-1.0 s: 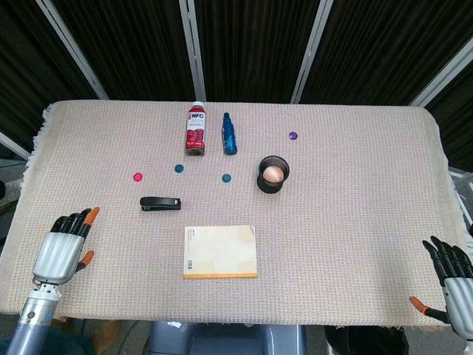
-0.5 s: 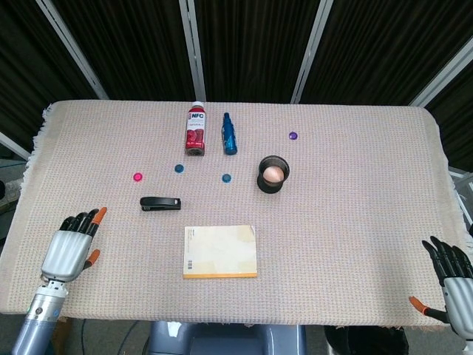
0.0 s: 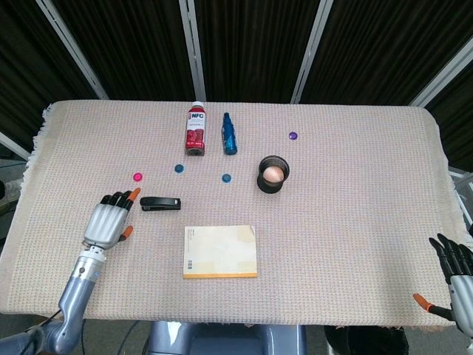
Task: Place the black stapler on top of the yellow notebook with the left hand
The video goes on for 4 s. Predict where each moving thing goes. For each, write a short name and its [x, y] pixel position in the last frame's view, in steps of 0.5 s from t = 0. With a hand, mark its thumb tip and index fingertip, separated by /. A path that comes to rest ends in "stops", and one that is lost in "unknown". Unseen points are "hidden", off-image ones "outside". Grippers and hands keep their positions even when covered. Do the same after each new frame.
black stapler: [160, 203] [160, 203] [160, 203] [162, 205] [178, 214] [213, 228] [227, 252] [218, 251] [218, 251]
left robot hand: [131, 227]/[139, 189] [147, 220]/[154, 187] [158, 213]/[164, 186] [165, 212]/[169, 192] [181, 220]/[185, 200] [216, 234]/[221, 214] [228, 260]/[237, 241] [217, 260]/[235, 229] [208, 257]/[228, 217]

